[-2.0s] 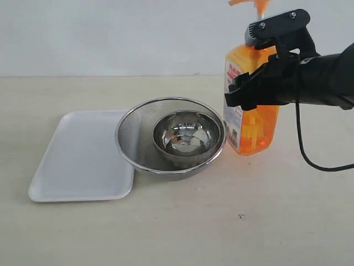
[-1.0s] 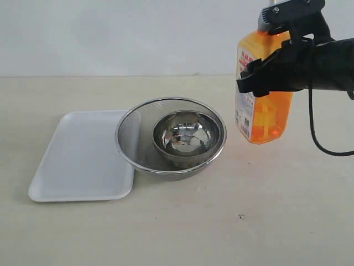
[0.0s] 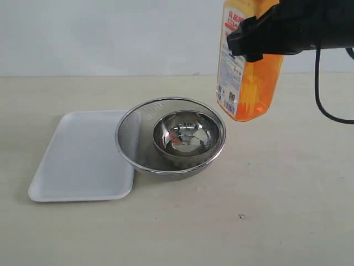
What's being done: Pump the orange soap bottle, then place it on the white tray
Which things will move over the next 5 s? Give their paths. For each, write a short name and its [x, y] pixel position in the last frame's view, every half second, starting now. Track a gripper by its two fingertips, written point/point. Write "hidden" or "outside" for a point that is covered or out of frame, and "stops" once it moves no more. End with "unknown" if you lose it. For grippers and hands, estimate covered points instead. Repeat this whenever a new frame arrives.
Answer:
orange soap pump bottle: [251, 51] [233, 54] [200, 51] [154, 50] [129, 54] [109, 56] [82, 62] [58, 67] [58, 70] [57, 74] [55, 79]
robot's right gripper: [230, 40]/[264, 27] [210, 44]/[243, 28] [172, 23]/[207, 7] [129, 32]/[164, 15] [106, 37]/[142, 19] [84, 37]/[120, 18] [49, 45]/[86, 26] [25, 49]/[63, 32] [25, 60]/[61, 42] [30, 53]/[67, 38] [24, 66]/[62, 52]

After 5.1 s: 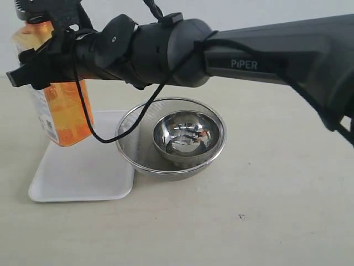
orange soap pump bottle: [54, 80] [59, 90] [61, 98] [61, 102] [62, 104] [63, 106] [63, 106] [64, 106] [65, 106] [67, 106] [69, 106]
robot's right gripper: [26, 65]/[63, 51] [33, 74]/[69, 62] [35, 88]/[69, 73] [37, 96]/[70, 78] [37, 99]/[68, 79] [37, 99]/[68, 79] [37, 99]/[68, 79] [37, 99]/[68, 79] [37, 98]/[68, 78] [38, 97]/[69, 77] [36, 84]/[72, 64]

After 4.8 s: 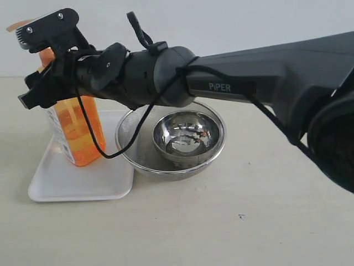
robot's right gripper: [36, 84]/[71, 64] [32, 81]/[68, 61] [31, 81]/[67, 62] [24, 62]/[63, 43] [35, 55]/[73, 39] [40, 64]/[76, 43] [100, 88]/[119, 72] [118, 88]/[118, 88] stops

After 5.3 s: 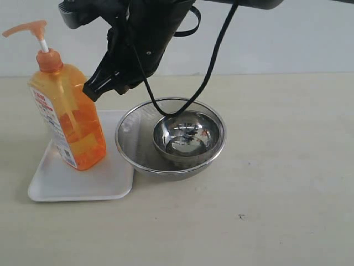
robot's right gripper: [118, 88]/[118, 88] [116, 85]/[116, 85] [116, 85]/[116, 85] [116, 85]/[116, 85] [116, 85]/[116, 85] [116, 85]/[116, 85] [116, 85]/[116, 85] [116, 85]/[116, 85] [115, 85]/[115, 85] [115, 85]/[115, 85] [90, 57]/[90, 57]

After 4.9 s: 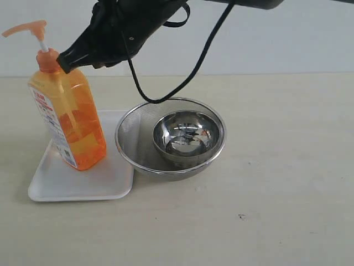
orange soap pump bottle: [66, 109] [66, 109] [66, 109] [66, 109] [58, 111] [54, 112] stops
robot's right gripper: [93, 61]/[94, 61] [83, 44]/[83, 44] [103, 82]/[104, 82] [103, 91]/[104, 91] [92, 97]/[92, 97] [80, 104]/[80, 104] [76, 113]/[76, 112] [85, 114]/[86, 114] [74, 116]/[84, 106] [31, 72]/[65, 46] [11, 64]/[49, 43]

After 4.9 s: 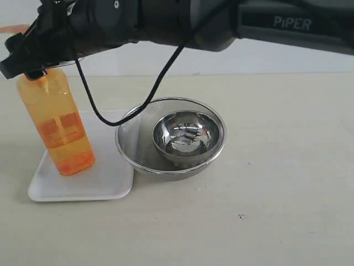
orange soap pump bottle: [54, 112] [54, 112] [54, 112] [54, 112] [54, 112] [54, 112] [56, 110] [58, 108] [62, 103] [64, 103] [65, 102]
robot's right gripper: [17, 60]/[55, 39] [4, 66]/[43, 44] [8, 62]/[41, 44] [6, 62]/[42, 44] [16, 70]/[42, 57] [20, 69]/[41, 59] [20, 68]/[41, 58] [21, 64]/[42, 54] [43, 42]/[64, 32] [34, 44]/[56, 35] [41, 41]/[65, 33]

